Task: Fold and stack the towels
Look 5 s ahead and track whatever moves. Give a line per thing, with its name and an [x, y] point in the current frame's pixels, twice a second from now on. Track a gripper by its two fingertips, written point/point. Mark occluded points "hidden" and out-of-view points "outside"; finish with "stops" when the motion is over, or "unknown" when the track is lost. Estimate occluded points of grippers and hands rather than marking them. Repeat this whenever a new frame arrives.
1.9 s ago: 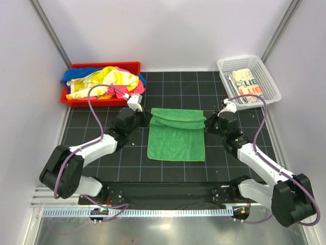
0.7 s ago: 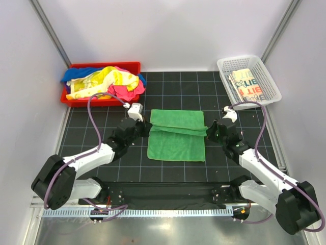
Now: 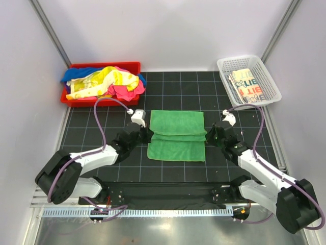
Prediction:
robot's left gripper: [153, 132]/[153, 132] [152, 133]/[152, 133] [150, 133]/[150, 133] [151, 141]/[151, 141] [148, 142]/[152, 142] [153, 127]/[158, 127] [156, 132]/[160, 132] [155, 140]/[159, 141] [155, 143]/[159, 143] [154, 147]/[158, 147] [154, 152]/[157, 153]
robot's right gripper: [207, 136]/[207, 136] [208, 138]/[208, 138] [207, 138]/[208, 138] [205, 146]/[206, 147] [204, 145]/[208, 147] [203, 138]/[208, 140] [198, 138]/[203, 140] [198, 139]/[203, 141] [198, 136]/[203, 138] [197, 136]/[202, 137] [198, 139]/[203, 140]

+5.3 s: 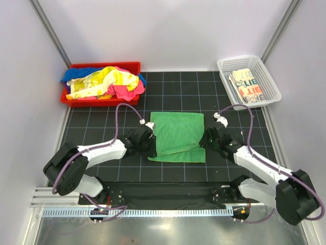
robot's left gripper: [153, 154]/[156, 155] [152, 155]/[155, 155] [154, 152]/[157, 153] [152, 152]/[155, 152] [153, 154]/[156, 154] [153, 154]/[155, 154] [151, 158]/[153, 158] [149, 138]/[156, 138] [148, 121]/[154, 121] [146, 118]/[153, 118] [148, 117]/[154, 117]
robot's right gripper: [200, 143]/[205, 144] [203, 144]/[208, 145] [203, 150]/[208, 151] [204, 154]/[208, 155] [201, 155]/[206, 157] [203, 158]/[204, 158] [204, 161]/[207, 162] [203, 142]/[213, 145] [202, 123]/[212, 125] [202, 120]/[210, 121] [202, 118]/[209, 120]

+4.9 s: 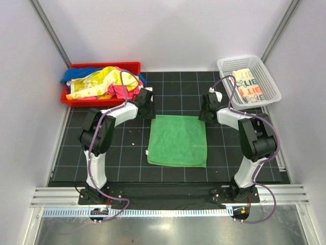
green towel: [178, 141] [178, 141] [178, 141] [178, 139] [175, 128] [175, 130] [175, 133] [175, 135] stops
robot's left gripper: [148, 117]/[154, 117] [150, 116]/[155, 116] [153, 115]/[155, 115] [153, 113]/[153, 113] [151, 100]/[151, 100] [149, 107]/[149, 107] [148, 118]/[148, 118] [147, 125]/[147, 125] [146, 128]/[146, 128] [146, 130]/[146, 130] [146, 132]/[147, 132]
robot's right gripper: [202, 119]/[209, 120] [202, 118]/[207, 119] [204, 118]/[205, 119] [203, 116]/[204, 116] [202, 106]/[203, 106] [204, 110]/[204, 110] [203, 123]/[204, 124] [204, 129]/[205, 130] [203, 135]/[204, 135] [204, 138]/[205, 138] [203, 141]/[205, 142]

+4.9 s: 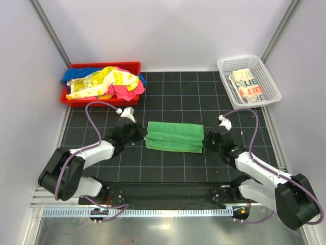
green towel: [175, 137] [175, 137] [175, 137] [175, 137] [175, 137] [175, 137] [175, 137] [175, 137] [175, 137] [187, 140] [201, 142]
robot's left gripper: [146, 132]/[146, 132] [142, 134]/[146, 133] [153, 136]/[156, 136] [152, 140]/[154, 139] [151, 127]/[157, 126] [133, 126]/[143, 123] [114, 106]/[124, 100] [112, 108]/[123, 103] [113, 108]/[123, 103] [115, 109]/[125, 104] [120, 116]/[128, 111]
robot's right gripper: [203, 141]/[204, 142] [203, 139]/[208, 141] [198, 142]/[202, 143] [200, 148]/[204, 150] [202, 138]/[206, 140] [173, 131]/[178, 131] [149, 134]/[155, 133] [147, 133]/[155, 132] [147, 134]/[156, 133] [154, 134]/[157, 133] [184, 130]/[187, 130]

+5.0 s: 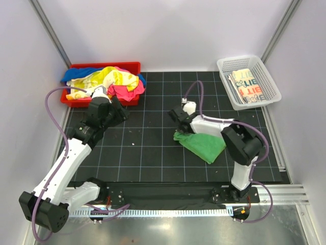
green towel: [202, 142] [226, 150] [237, 152] [245, 142] [253, 128] [258, 112] [262, 97] [260, 90] [254, 85] stops
robot's left gripper: [120, 116]/[128, 112] [125, 118]/[133, 114] [130, 116]/[137, 113] [134, 117]/[140, 114] [137, 117]/[143, 114] [138, 117]/[144, 114] [138, 119]/[144, 117] stops
robot's right gripper: [184, 130]/[187, 130] [217, 130]/[218, 132] [236, 133]/[237, 135] [254, 119]/[256, 121] [261, 104]/[263, 106] [267, 83]/[269, 85] [261, 74]/[263, 76] [254, 72]/[255, 73] [249, 69]/[250, 70] [249, 67]/[250, 68] [246, 62]/[250, 70]

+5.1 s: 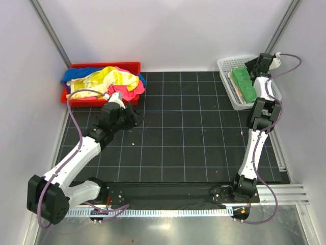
yellow and white patterned towel: [103, 83] [103, 83] [103, 83] [103, 83] [103, 83] [103, 83] [104, 83] [106, 82] [114, 83] [140, 110] [154, 139]
robot's left gripper: [136, 120]/[143, 118] [136, 120]/[143, 118] [125, 96]/[135, 91] [124, 81]/[136, 76] [131, 81]/[143, 79] [129, 81]/[140, 79] [133, 79]/[135, 79] [130, 69]/[130, 69] [139, 55]/[139, 55] [180, 115]/[180, 115] [184, 166]/[185, 167]
robot's right gripper: [246, 64]/[249, 70] [241, 65]/[245, 72] [204, 53]/[210, 60] [178, 91]/[186, 94] [177, 91]/[184, 94] [176, 91]/[184, 94] [176, 91]/[183, 94] [176, 91]/[182, 94] [178, 87]/[185, 90] [197, 100]/[205, 103] [198, 121]/[206, 123]

